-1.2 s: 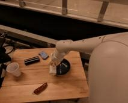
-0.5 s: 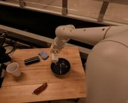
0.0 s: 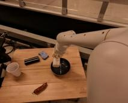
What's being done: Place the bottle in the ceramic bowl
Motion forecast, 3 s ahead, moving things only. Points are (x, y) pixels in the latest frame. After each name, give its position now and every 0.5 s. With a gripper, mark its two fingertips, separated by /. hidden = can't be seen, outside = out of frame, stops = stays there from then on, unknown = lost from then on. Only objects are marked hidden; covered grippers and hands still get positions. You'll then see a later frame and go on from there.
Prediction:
small white bottle: (56, 62) (58, 65) (58, 66) (57, 67) (57, 67) (57, 67) (56, 67)
robot's right gripper: (56, 56)/(57, 56) (57, 59)/(58, 59) (57, 60)/(58, 60) (57, 61)/(58, 61) (55, 61)/(59, 61) (53, 61)/(60, 62) (51, 61)/(61, 62)

